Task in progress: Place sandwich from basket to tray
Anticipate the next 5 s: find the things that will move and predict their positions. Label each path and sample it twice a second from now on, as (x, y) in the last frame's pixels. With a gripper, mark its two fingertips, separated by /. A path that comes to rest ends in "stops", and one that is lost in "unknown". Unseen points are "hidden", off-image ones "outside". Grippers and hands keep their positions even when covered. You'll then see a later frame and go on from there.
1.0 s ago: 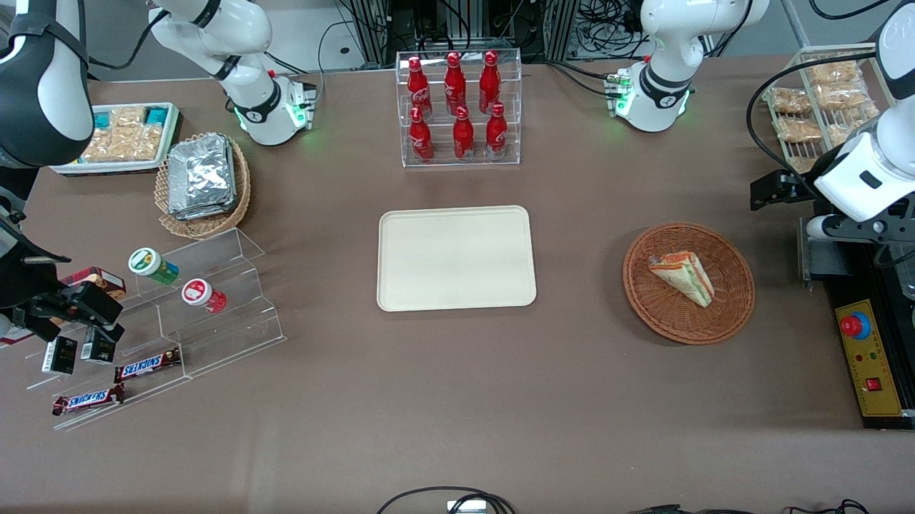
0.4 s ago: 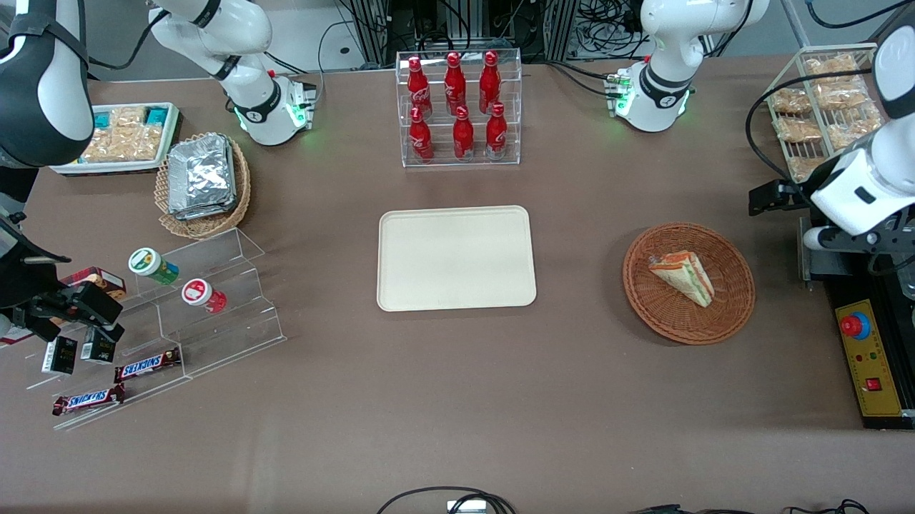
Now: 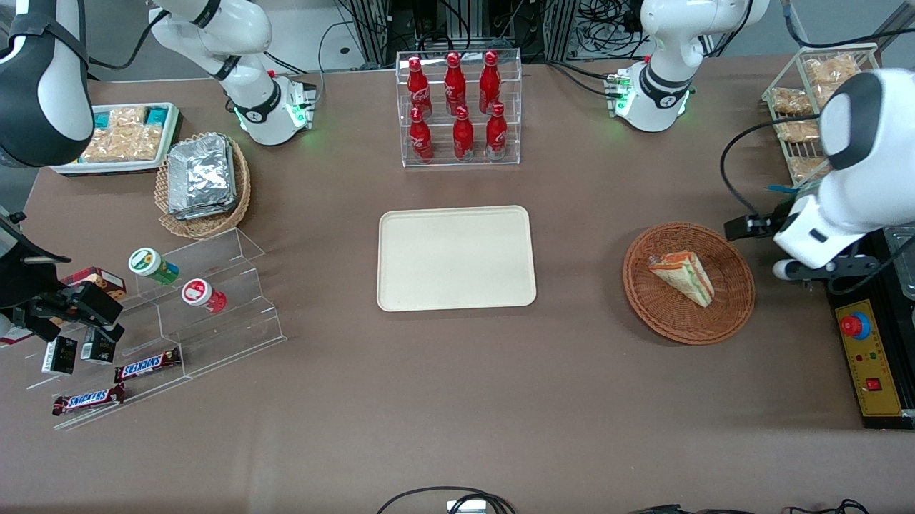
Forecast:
triangular sandwich: (685, 276) (685, 276) (685, 276) (685, 276) (685, 276) (688, 278) (663, 275) (633, 270) (603, 266) (562, 257) (521, 249)
gripper: (731, 236)/(781, 232) (704, 256)/(745, 243) (690, 266)/(723, 246) (681, 275)/(709, 254) (672, 277)/(696, 257) (678, 276)/(688, 267) (700, 270)/(707, 266) (672, 263)/(681, 261) (595, 242)/(604, 242) (528, 219)/(537, 220) (501, 225)/(508, 225)

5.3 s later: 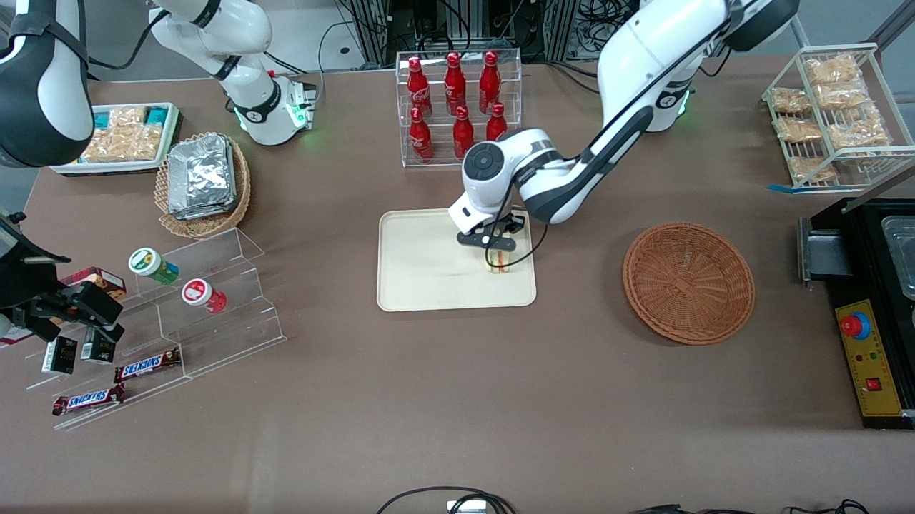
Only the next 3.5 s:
gripper: (493, 231)/(500, 232) (484, 232)/(503, 234) (477, 240)/(505, 242) (502, 272)/(532, 268) (554, 294)/(584, 282) (646, 283)/(683, 271) (709, 260)/(754, 251) (763, 228)/(822, 227)

